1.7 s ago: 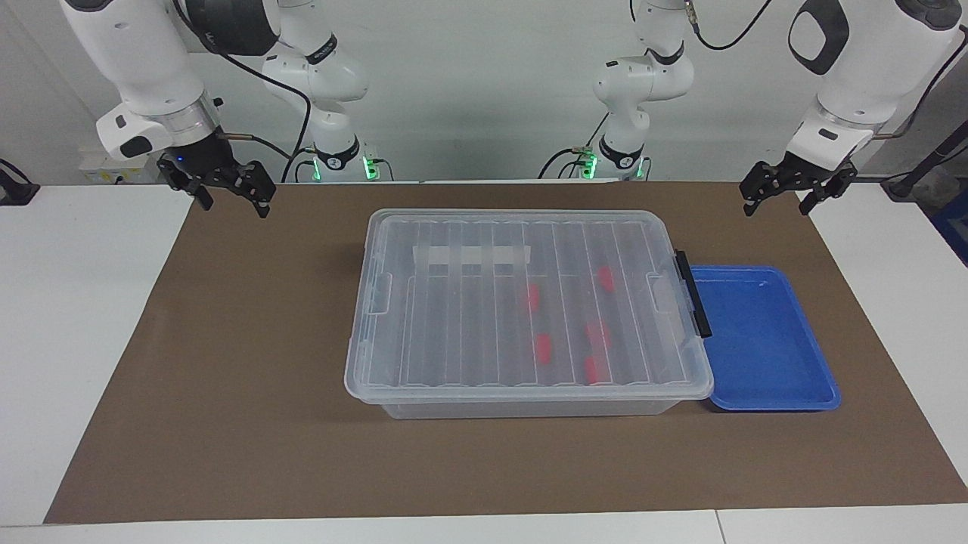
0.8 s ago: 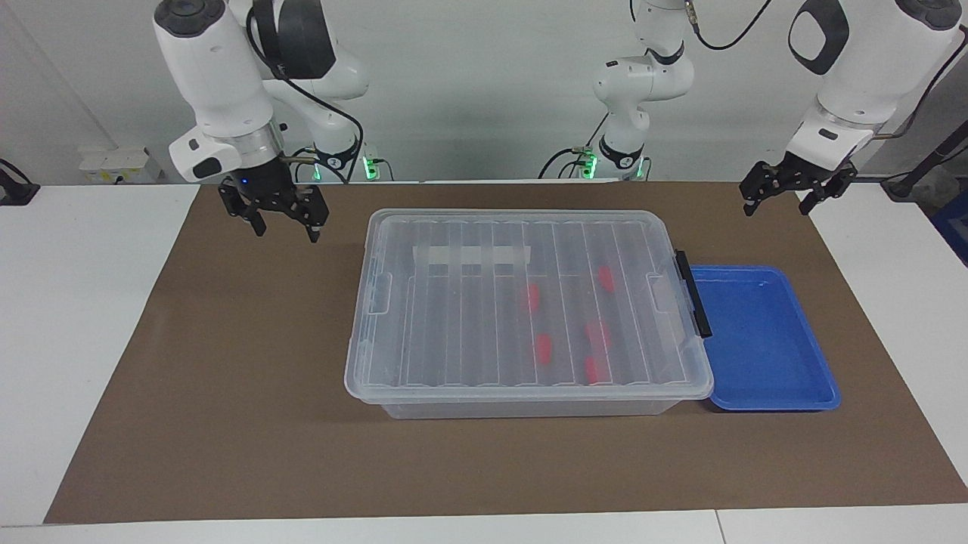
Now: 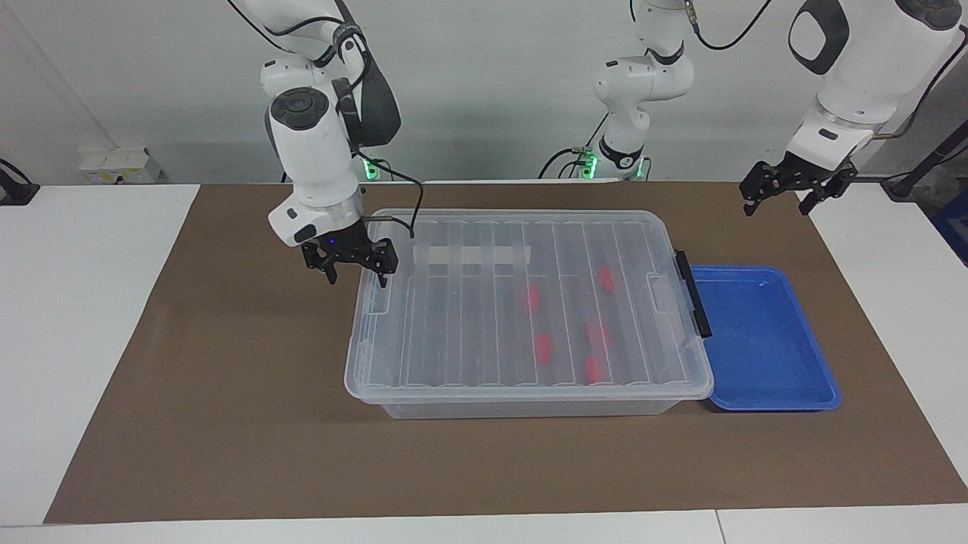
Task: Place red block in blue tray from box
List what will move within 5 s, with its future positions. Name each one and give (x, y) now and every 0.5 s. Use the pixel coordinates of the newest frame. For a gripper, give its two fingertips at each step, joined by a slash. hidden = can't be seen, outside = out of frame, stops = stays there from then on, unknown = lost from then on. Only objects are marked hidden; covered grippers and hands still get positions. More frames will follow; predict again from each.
clear plastic lid: (526, 302) (497, 302) (462, 302) (421, 301) (404, 300) (397, 299) stops
red block: (597, 334) (597, 334) (597, 334) (597, 334) (597, 334) (597, 334) (597, 334) (597, 334) (599, 336) (603, 336) (629, 310)
robot's left gripper: (752, 211)/(803, 210) (752, 211)/(803, 210) (752, 211)/(803, 210) (751, 211)/(803, 210) (740, 210)/(792, 210) (677, 236)/(723, 228) (609, 311)/(651, 303) (588, 341)/(626, 332) (582, 343)/(617, 334) (592, 343)/(606, 339) (614, 321)/(629, 316)
robot's right gripper: (335, 281)/(382, 284) (321, 281)/(361, 283) (268, 286)/(310, 284) (228, 287)/(271, 282) (220, 287)/(263, 281) (209, 287)/(252, 280) (202, 286)/(247, 279) (189, 283)/(241, 275) (207, 243)/(260, 244) (234, 215)/(289, 221) (201, 208)/(255, 217)

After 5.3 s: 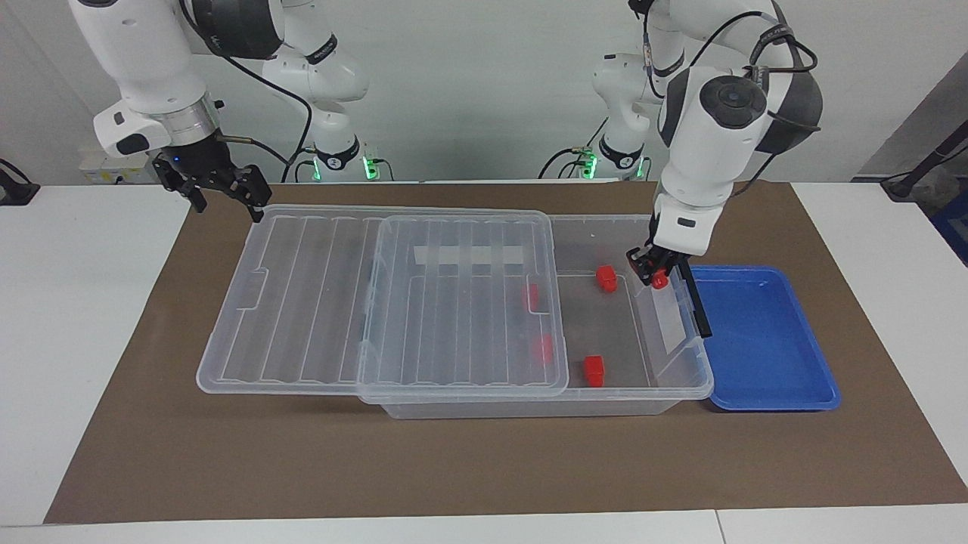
clear plastic lid: (390, 299) (390, 299) (390, 299) (390, 299) (390, 299) (403, 299) (460, 301) (494, 301) (518, 301) stops
red block: (658, 278) (755, 277) (795, 306) (769, 332) (749, 344) stops
robot's left gripper: (646, 282)/(662, 276) (750, 275)/(768, 273) (785, 306)/(803, 306) (760, 336)/(777, 337) (741, 347)/(756, 347) (747, 337)/(783, 338) (765, 254)/(818, 255) (747, 229)/(800, 231) (729, 228)/(781, 228) (728, 220)/(781, 221) (729, 210)/(782, 210)
robot's right gripper: (203, 209)/(257, 218) (208, 210)/(258, 218) (213, 225)/(243, 230) (211, 264)/(211, 264) (212, 284)/(213, 284) (236, 290)/(237, 290) (292, 290)/(292, 290) (328, 289)/(328, 289) (347, 290)/(347, 290) (354, 291)/(354, 291) (308, 277)/(326, 278)

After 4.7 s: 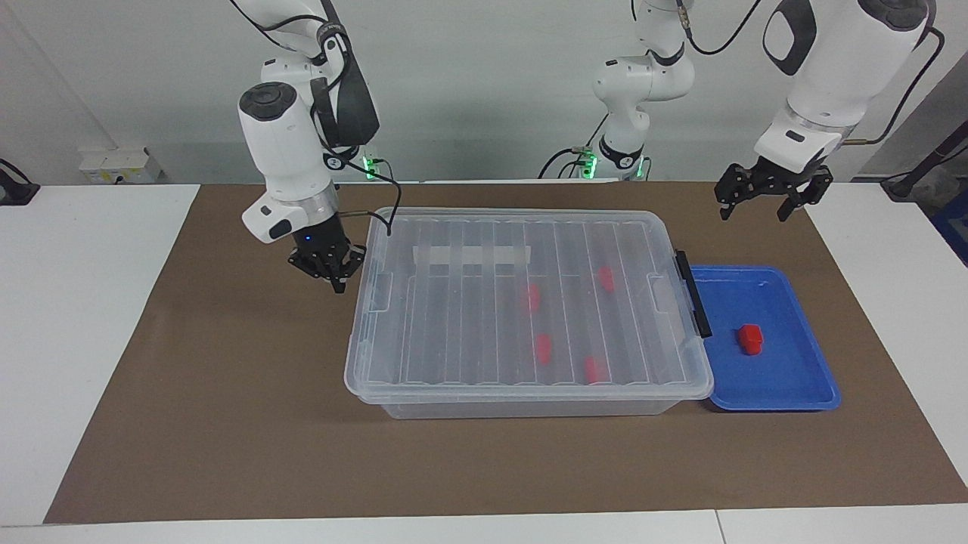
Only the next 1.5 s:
robot's right gripper: (340, 290)/(341, 290) (261, 259)/(296, 263) (213, 214)/(265, 223) (213, 202)/(266, 209)

